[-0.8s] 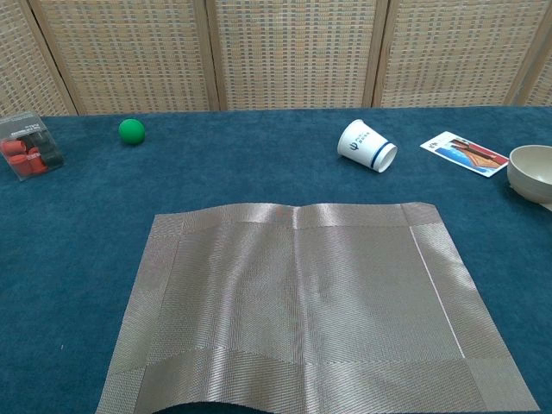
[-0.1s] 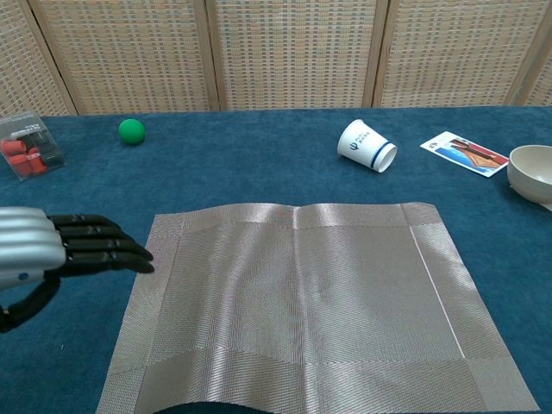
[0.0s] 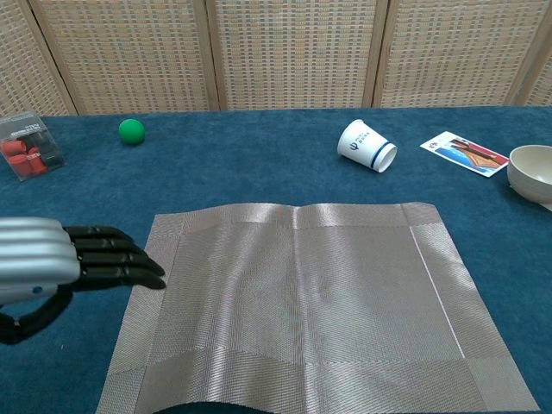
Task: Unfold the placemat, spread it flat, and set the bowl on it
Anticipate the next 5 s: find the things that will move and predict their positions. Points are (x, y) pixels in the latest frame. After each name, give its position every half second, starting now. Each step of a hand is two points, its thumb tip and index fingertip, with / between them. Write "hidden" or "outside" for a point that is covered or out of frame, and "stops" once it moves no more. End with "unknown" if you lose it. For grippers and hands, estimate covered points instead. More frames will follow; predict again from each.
left robot hand: (67, 290)/(164, 285) (104, 338)/(193, 336) (127, 367)/(211, 364) (99, 313)/(178, 276) (21, 204)/(59, 109) outside outside outside outside outside outside

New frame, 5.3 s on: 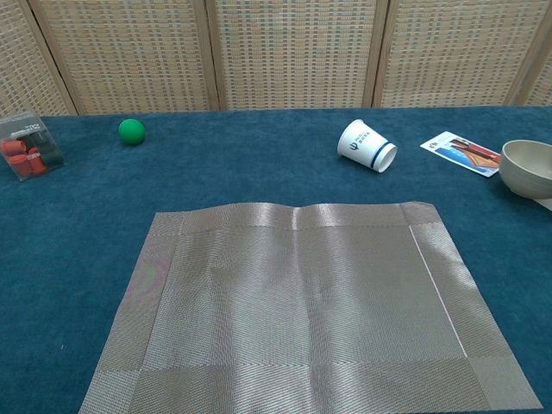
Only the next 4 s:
beige bowl: (534, 170) (521, 159) (464, 174) (385, 207) (345, 237) (342, 250) (359, 258) stops
right robot hand: outside (530, 188)/(549, 169) (485, 209)/(502, 189) (410, 244)/(424, 223) (371, 278)/(386, 257) (377, 288)/(366, 253) (446, 260)/(420, 200) (510, 224)/(481, 154) outside

